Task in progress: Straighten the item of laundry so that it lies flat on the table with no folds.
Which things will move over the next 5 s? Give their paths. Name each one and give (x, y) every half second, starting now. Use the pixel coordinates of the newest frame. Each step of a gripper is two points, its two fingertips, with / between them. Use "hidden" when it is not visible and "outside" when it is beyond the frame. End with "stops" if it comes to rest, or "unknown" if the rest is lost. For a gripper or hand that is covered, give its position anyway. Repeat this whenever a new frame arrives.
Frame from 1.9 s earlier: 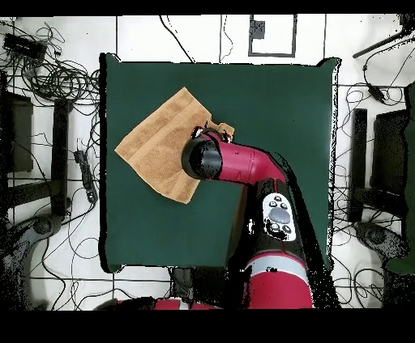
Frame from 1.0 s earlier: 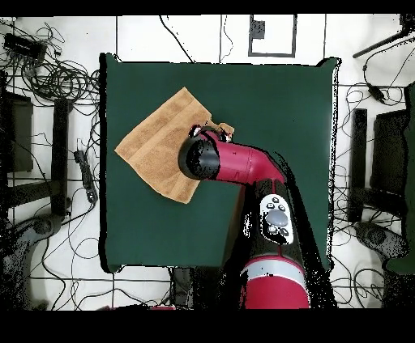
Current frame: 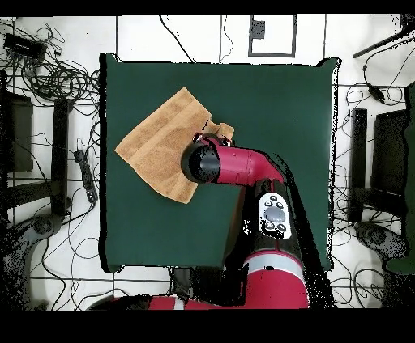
tan towel: (176, 145) (176, 145) (176, 145) (177, 145) (177, 144) (176, 144) (178, 144) (183, 144) (185, 144) (187, 144) (199, 145)
gripper: (213, 138)/(226, 141) (216, 142)/(229, 144) (217, 146)/(229, 148) (218, 144)/(229, 147) (223, 144)/(223, 144) (223, 144)/(223, 144) (227, 146)/(227, 146) (235, 145)/(235, 145) (236, 146)/(236, 146) (239, 146)/(239, 146) (251, 146)/(251, 146)

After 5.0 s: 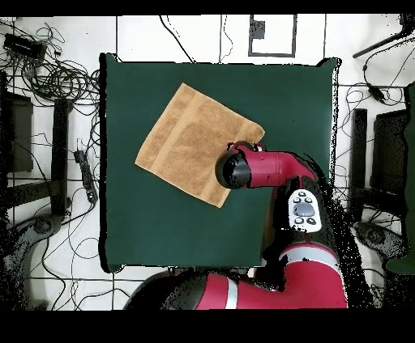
gripper: (251, 146)/(251, 146) (256, 147)/(256, 147) (249, 147)/(262, 148) (249, 147)/(262, 148) (253, 146)/(266, 147) (256, 144)/(268, 146) (256, 142)/(267, 144) (252, 141)/(264, 143) (244, 140)/(256, 141) (240, 145)/(252, 146) (243, 151)/(256, 151)

